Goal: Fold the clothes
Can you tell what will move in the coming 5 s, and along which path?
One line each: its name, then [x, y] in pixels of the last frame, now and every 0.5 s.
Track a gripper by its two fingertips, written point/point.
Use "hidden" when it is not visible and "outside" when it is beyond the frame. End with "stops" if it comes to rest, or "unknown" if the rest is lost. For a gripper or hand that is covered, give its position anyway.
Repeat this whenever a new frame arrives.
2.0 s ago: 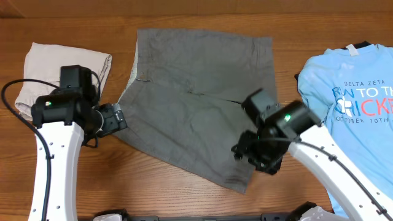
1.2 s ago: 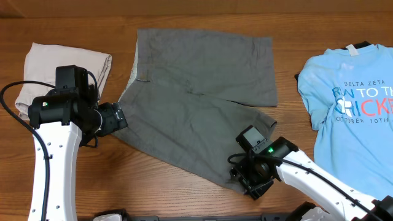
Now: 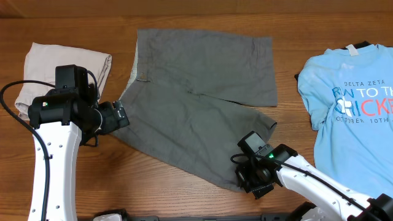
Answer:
grey shorts: [200, 101] [200, 101] [200, 101] [200, 102] [200, 103] [200, 109] [189, 112] [190, 102] [191, 92] [192, 88] [192, 87]
robot's left gripper: [95, 134]/[125, 119] [102, 133]/[128, 116] [107, 138]/[129, 119] [110, 140]/[129, 121] [120, 132]/[120, 132] [120, 140]/[120, 140] [115, 148]/[116, 147] [108, 129]/[110, 127] [109, 93]/[110, 93] [118, 71]/[119, 71] [120, 73]/[123, 71]
robot's right gripper: [242, 187]/[242, 188] [242, 187]/[242, 187] [243, 187]/[243, 187] [244, 187]/[244, 187] [247, 187]/[247, 187] [253, 187]/[253, 187] [256, 164]/[256, 164] [273, 113]/[273, 113] [266, 60]/[266, 60] [257, 49]/[257, 49] [247, 39]/[249, 41]

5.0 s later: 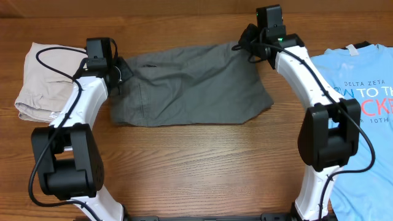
grey shorts: [192, 87] [192, 87] [192, 87] [192, 87] [209, 98] [211, 100] stops
robot's left gripper: [120, 73]/[123, 71] [109, 70]/[131, 60] [145, 86]/[150, 85] [143, 93]/[151, 91] [142, 94]/[150, 92] [146, 89]/[146, 89] [179, 75]/[179, 75] [198, 83]/[198, 83] [196, 82]/[196, 82] [178, 76]/[178, 76] [126, 54]/[145, 50]
robot's right gripper: [247, 39]/[249, 41] [240, 37]/[255, 42] [253, 75]/[253, 75] [252, 102]/[252, 102] [270, 129]/[271, 129] [272, 115]/[272, 115] [243, 85]/[243, 85] [224, 78]/[224, 78] [233, 81]/[233, 81] [256, 71]/[263, 74] [259, 63]/[271, 67]

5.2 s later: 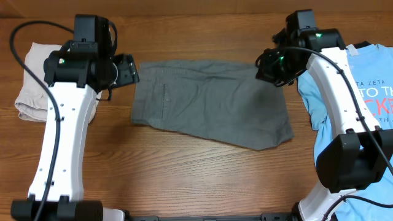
grey shorts: [212, 101] [212, 101] [212, 101] [212, 101] [212, 101] [212, 101] [212, 101] [211, 101] [203, 99] [204, 98] [208, 99]
robot's left gripper: [109, 79]/[134, 72] [124, 101]/[151, 96] [132, 106]/[156, 102] [135, 102]/[160, 98] [133, 99]/[158, 96] [133, 104]/[158, 101] [142, 105]/[149, 104] [145, 103]/[146, 103] [145, 75]/[145, 75] [147, 75]/[147, 75] [153, 66]/[153, 66]
robot's right gripper: [257, 77]/[257, 77] [223, 97]/[224, 97] [219, 112]/[219, 112] [210, 114]/[210, 114] [209, 114]/[209, 114] [210, 114]/[210, 114] [211, 113]/[211, 113] [211, 116]/[211, 116] [189, 121]/[189, 121] [197, 119]/[197, 119] [254, 118]/[254, 118]

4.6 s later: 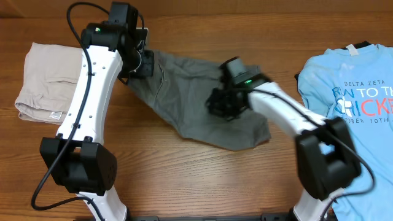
grey shorts: [204, 98] [209, 100] [213, 102] [216, 104] [218, 104] [219, 104] stops
robot's left gripper: [145, 73]/[145, 73] [158, 68]/[158, 68] [178, 72]/[179, 72] [199, 80]/[199, 80] [219, 87]/[219, 87] [231, 90]/[232, 90] [229, 87]/[248, 94] [219, 57]/[233, 60] [220, 62]/[228, 63] [222, 74]/[231, 76] [223, 73]/[234, 74]
robot's right gripper: [209, 113]/[209, 113] [257, 120]/[257, 120] [257, 131]/[257, 131] [257, 131]/[257, 131] [257, 131]/[257, 131] [257, 131]/[257, 131] [256, 130]/[256, 130] [265, 110]/[265, 110] [249, 97]/[249, 97] [246, 126]/[246, 126] [245, 130]/[245, 130]

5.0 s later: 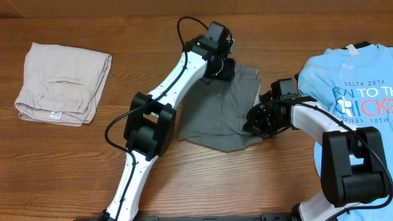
grey shorts: [220, 107] [222, 108] [222, 109] [222, 109] [223, 108] [210, 99] [201, 93] stops
robot's left gripper: [223, 73]/[234, 74] [208, 57]/[216, 58] [209, 99]/[209, 99] [216, 130]/[216, 130] [208, 140]/[211, 140] [169, 115]/[180, 115] [140, 80]/[170, 76] [180, 104]/[201, 102] [177, 126]/[202, 114] [173, 138]/[197, 124] [177, 134]/[200, 118]
robot's right gripper: [245, 130]/[245, 130] [255, 109]/[264, 114] [284, 101]/[313, 116] [286, 98]/[314, 113] stops

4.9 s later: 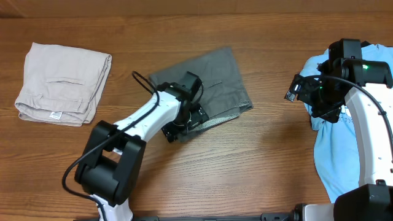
grey shorts: [201, 93] [201, 93] [201, 93] [202, 93] [202, 92] [186, 83] [160, 67] [133, 54] [104, 55] [78, 57] [65, 64]
robot's left gripper: [177, 137]/[201, 122] [176, 131]/[200, 115] [177, 134]/[199, 118] [177, 135]/[196, 121] [184, 130]/[188, 127] [186, 113]/[187, 113] [142, 75]/[144, 76] [100, 56]/[102, 56] [65, 58]/[66, 58] [37, 71]/[39, 70] [16, 79]/[20, 78]

